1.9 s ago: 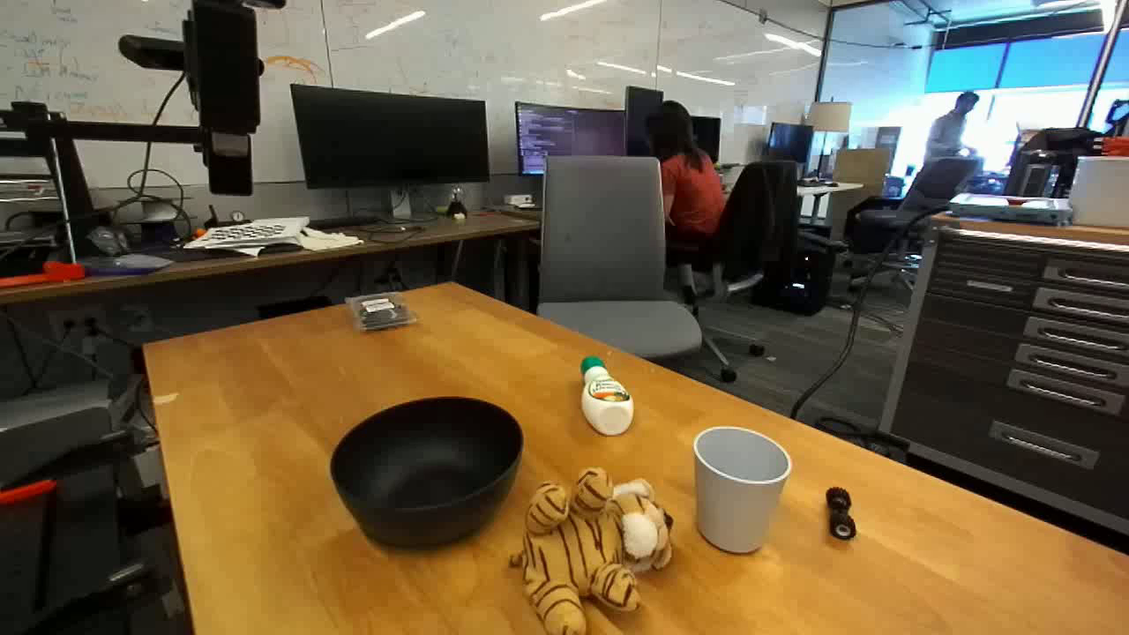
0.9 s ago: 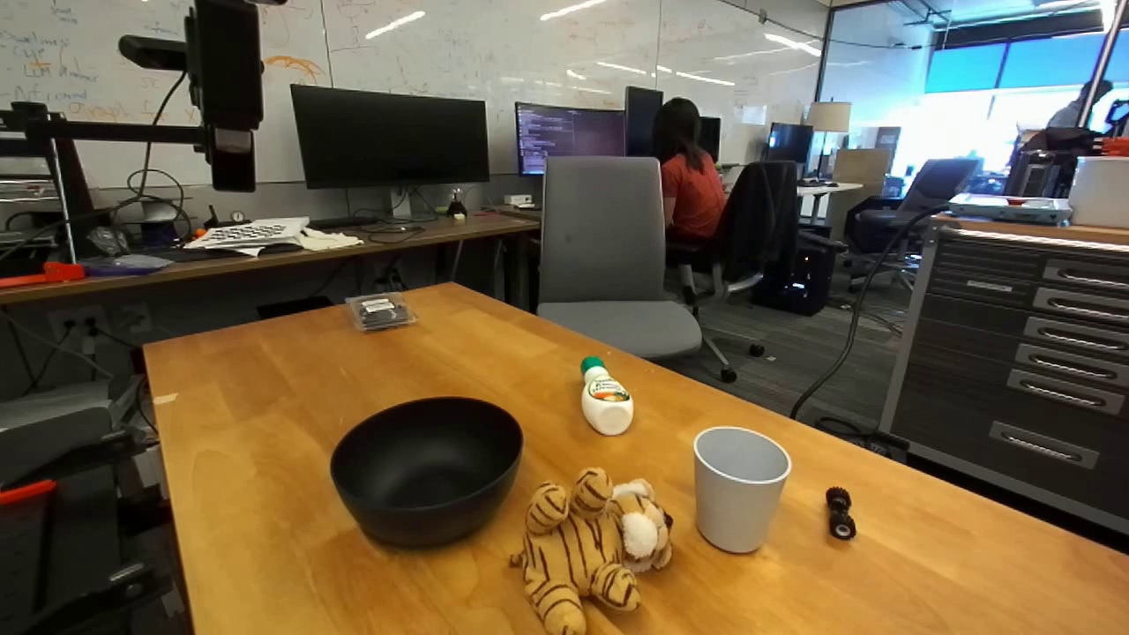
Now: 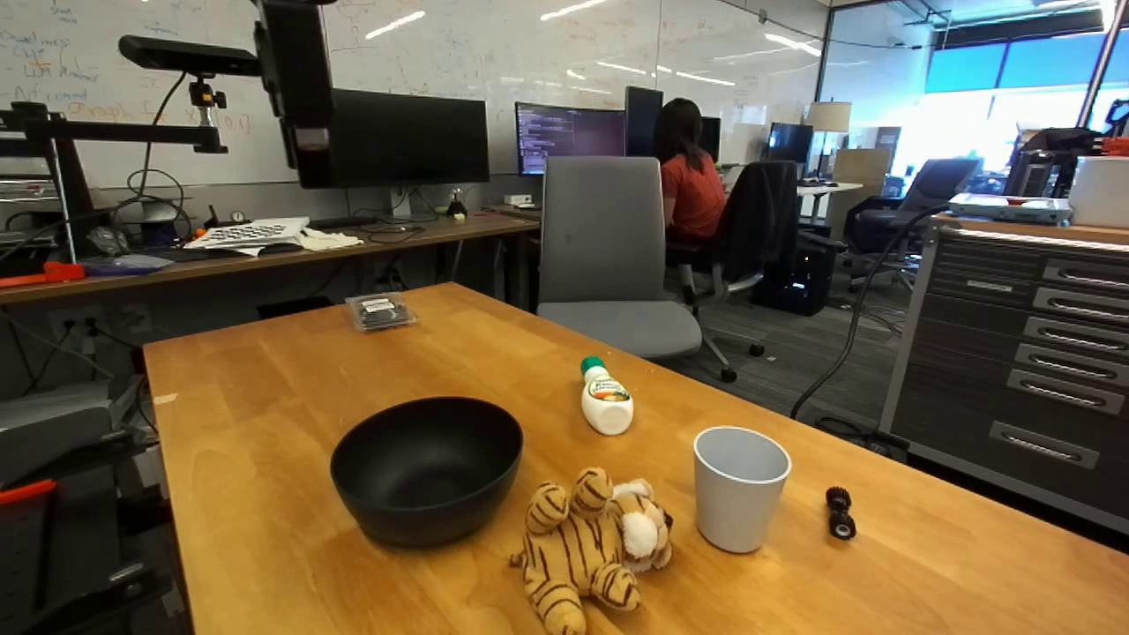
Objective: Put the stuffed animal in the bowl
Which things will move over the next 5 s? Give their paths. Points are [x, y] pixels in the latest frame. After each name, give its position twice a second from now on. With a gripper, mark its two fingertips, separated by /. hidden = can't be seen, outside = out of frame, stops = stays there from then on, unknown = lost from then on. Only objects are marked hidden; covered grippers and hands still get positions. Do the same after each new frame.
stuffed tiger toy: [591, 545] [591, 545] [591, 545] [591, 545] [591, 545] [591, 545] [591, 545] [591, 545] [597, 516] [590, 396] [525, 287]
gripper: [320, 186]/[305, 170] [413, 211]/[401, 201] [462, 273]/[452, 257] [503, 340]/[497, 305] [531, 419]/[530, 364] [540, 495]/[541, 426] [546, 535]/[545, 460] [549, 538]/[549, 492] [564, 487]/[564, 479] [578, 361]/[577, 357] [494, 236]/[493, 234]

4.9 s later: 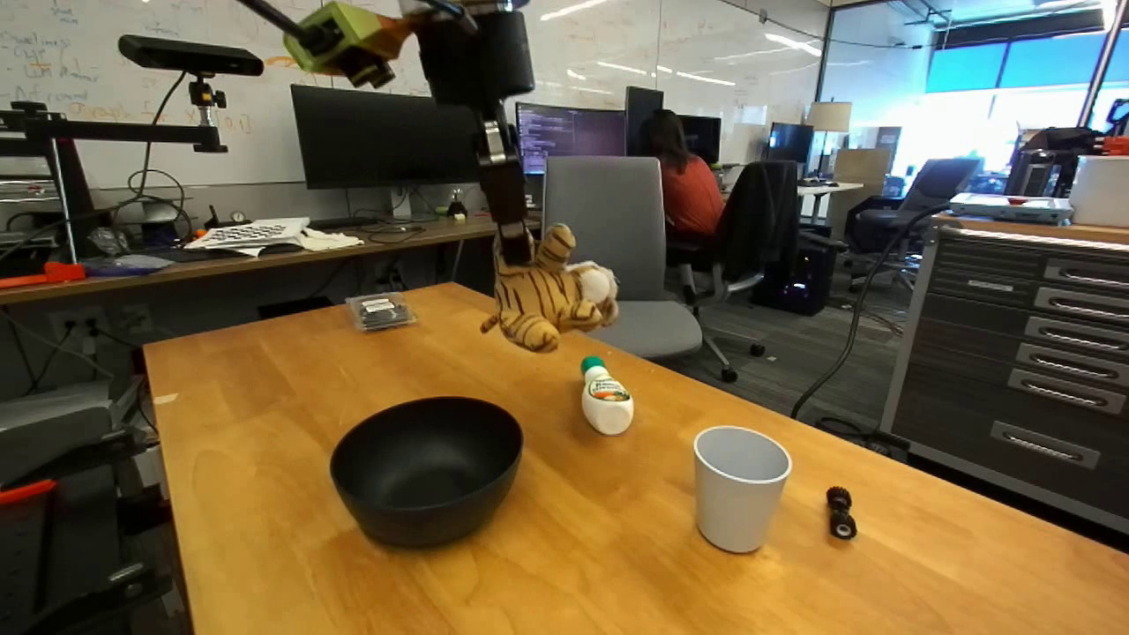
stuffed tiger toy: [549, 295] [463, 271] [414, 342] [422, 395] [465, 419] [472, 428] stops
black bowl: [427, 469] [427, 469] [427, 469] [427, 469] [448, 446] [459, 443] stops
gripper: [520, 263]/[519, 261] [434, 236]/[434, 234] [380, 309]/[380, 306] [389, 366]/[388, 362] [433, 400]/[432, 395] [455, 422]/[450, 404] [453, 407]/[440, 368] [439, 363]/[425, 327] [376, 371]/[369, 332] [332, 299]/[330, 270] [286, 259]/[284, 244]

